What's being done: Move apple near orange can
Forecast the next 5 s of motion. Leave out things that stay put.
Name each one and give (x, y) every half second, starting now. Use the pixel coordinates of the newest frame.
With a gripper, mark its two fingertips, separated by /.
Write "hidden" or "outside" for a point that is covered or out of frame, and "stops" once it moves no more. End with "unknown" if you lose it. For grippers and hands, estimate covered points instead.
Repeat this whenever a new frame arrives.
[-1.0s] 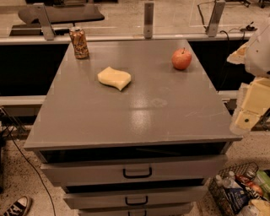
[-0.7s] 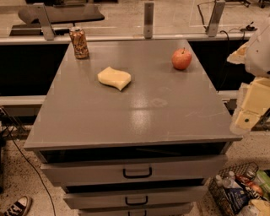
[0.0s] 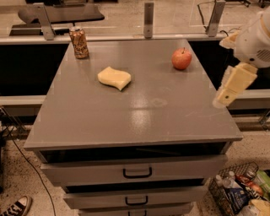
red apple: (181, 59) (181, 59) (181, 59) (181, 59) (181, 59) (182, 59) (182, 58) (178, 55) (175, 52) (163, 51) (138, 41)
robot gripper: (218, 105)/(220, 43) (203, 85)/(212, 33) (189, 73)/(205, 29) (178, 67)/(199, 29) (173, 65)/(195, 31) (173, 67)/(192, 38) (173, 65)/(184, 47) (169, 62)/(180, 43) (166, 59)/(176, 39) (154, 58)/(163, 38) (129, 48)/(138, 29)

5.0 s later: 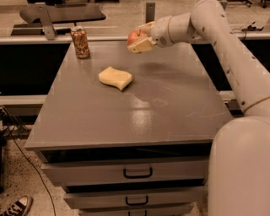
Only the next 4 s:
red apple: (138, 41) (117, 44) (104, 47) (96, 50) (94, 49) (93, 51) (92, 51) stops
robot gripper: (129, 48)/(138, 29) (110, 51)/(117, 32) (96, 54)/(104, 36) (88, 56)/(97, 39) (86, 54)/(95, 38) (84, 55)/(94, 40) (83, 55)/(94, 40) (84, 60)/(103, 34) (91, 61)/(114, 29)

